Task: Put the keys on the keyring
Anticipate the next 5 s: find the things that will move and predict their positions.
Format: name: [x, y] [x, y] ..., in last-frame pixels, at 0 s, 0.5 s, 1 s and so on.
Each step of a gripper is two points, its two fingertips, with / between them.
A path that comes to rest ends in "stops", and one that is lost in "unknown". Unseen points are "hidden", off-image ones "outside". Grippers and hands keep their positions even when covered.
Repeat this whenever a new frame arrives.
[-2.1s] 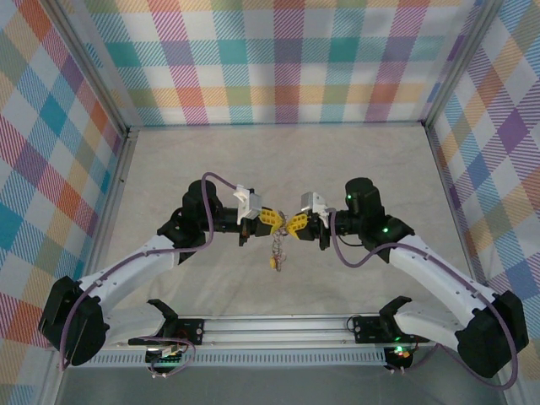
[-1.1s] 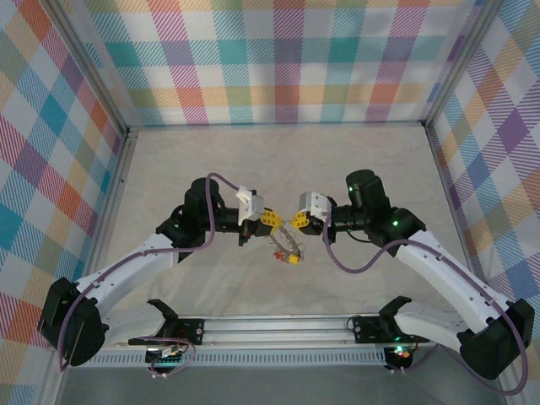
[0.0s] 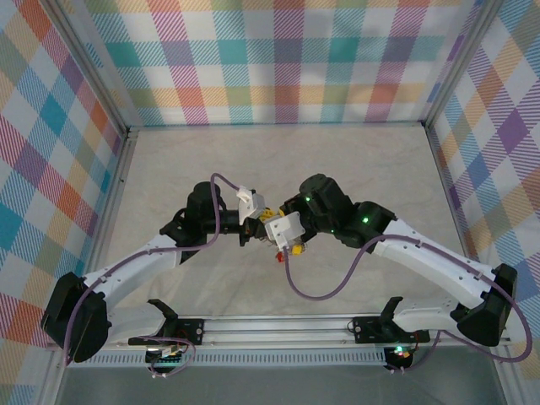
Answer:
robot's left gripper: [279, 221]/[280, 224] [264, 203]/[273, 236] [244, 194]/[259, 225] [255, 205]/[261, 221] [249, 198]/[260, 230] [255, 203]/[262, 221] [261, 216]/[265, 234] [267, 218]/[272, 234] [273, 213]/[277, 225] [273, 211]/[277, 221] [271, 217]/[273, 222]
robot's right gripper: [281, 212]/[281, 212] [279, 204]/[279, 204] [286, 196]/[286, 196] [284, 201]/[284, 201] [280, 206]/[280, 205] [280, 210]/[280, 210] [280, 210]/[280, 209] [280, 209]/[280, 209] [278, 211]/[278, 211] stops

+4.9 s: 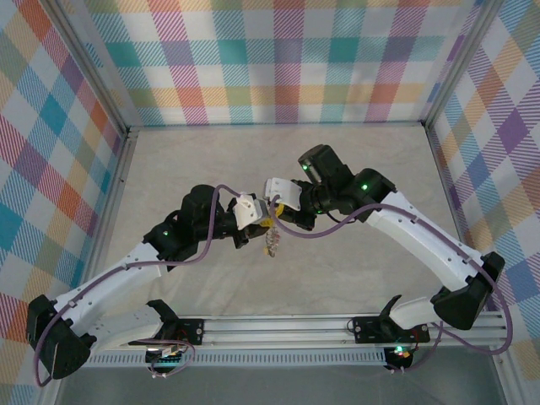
robot's left gripper: [272, 216]/[273, 221] [269, 215]/[272, 225] [264, 214]/[267, 228] [269, 214]/[271, 218] [270, 211]/[272, 216] [267, 208]/[271, 217] [268, 207]/[272, 217] [269, 209]/[270, 211] [269, 210]/[269, 211] [267, 220]/[267, 220] [266, 225]/[266, 225]
robot's right gripper: [277, 213]/[278, 213] [278, 213]/[278, 212] [279, 212]/[279, 212] [278, 212]/[278, 211] [277, 210]/[277, 210] [276, 210]/[276, 210] [275, 208]/[275, 208] [273, 209]/[273, 208] [273, 209]/[273, 209] [283, 217]/[283, 217] [284, 226]/[284, 226]

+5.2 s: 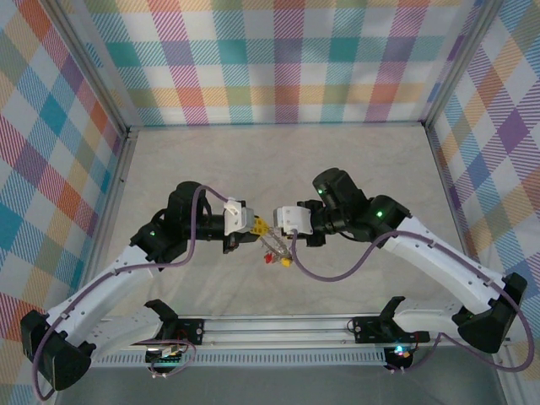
large metal keyring with tagged keys: [274, 241] [272, 251] [269, 253] [266, 254] [265, 253] [265, 252] [263, 249] [263, 245] stops
robot's left gripper: [267, 228]/[267, 228] [264, 231]/[264, 231] [263, 239]/[263, 239] [262, 240]/[262, 240] [263, 239]/[261, 244] [256, 229]/[252, 249] [262, 225]/[261, 235] [264, 226]/[263, 236] [264, 231]/[264, 231] stops
robot's right gripper: [285, 230]/[284, 227] [292, 237]/[291, 228] [273, 241]/[271, 231] [269, 248]/[267, 240] [268, 247]/[268, 246] [269, 241]/[268, 241] [270, 235]/[270, 234] [268, 231]/[268, 230] [268, 231]/[268, 230] stops

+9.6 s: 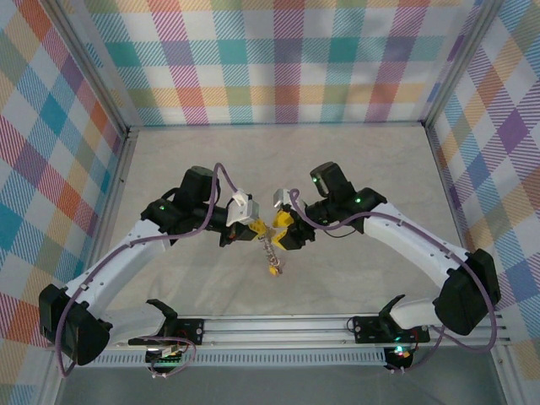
large metal keyring with tagged keys: [268, 247] [268, 247] [267, 248] [266, 247] [270, 240] [265, 225] [261, 211] [277, 205] [275, 203] [276, 208] [276, 217]
robot's left gripper: [265, 231]/[265, 231] [264, 231]/[264, 231] [263, 230]/[263, 230] [263, 231]/[263, 231] [265, 226]/[265, 226] [253, 196]/[260, 209] [216, 188]/[234, 201] [173, 186]/[206, 189] [163, 197]/[196, 191] [163, 203]/[196, 197] [163, 204]/[195, 198]
robot's right gripper: [274, 241]/[274, 226] [271, 240]/[270, 230] [270, 241]/[270, 240] [273, 242]/[273, 242] [267, 233]/[267, 233] [255, 205]/[255, 205] [258, 188]/[258, 189] [269, 186]/[269, 186] [268, 185]/[268, 185] [270, 188]/[270, 188] [276, 216]/[276, 216]

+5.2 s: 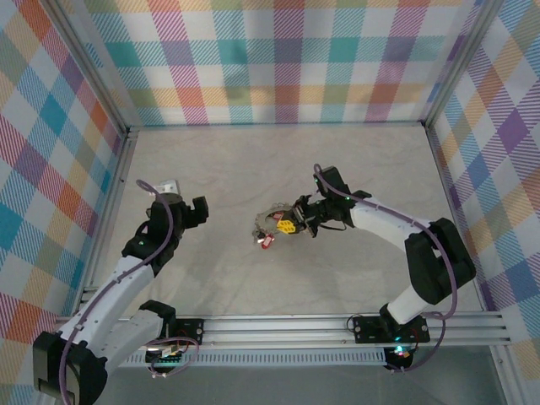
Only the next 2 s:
large metal keyring with tagged keys: [277, 220] [282, 233] stops
robot's right gripper: [279, 226]/[279, 226] [290, 257]/[292, 259] [299, 240]/[307, 245] [331, 208]/[361, 197] [353, 207]/[384, 203]

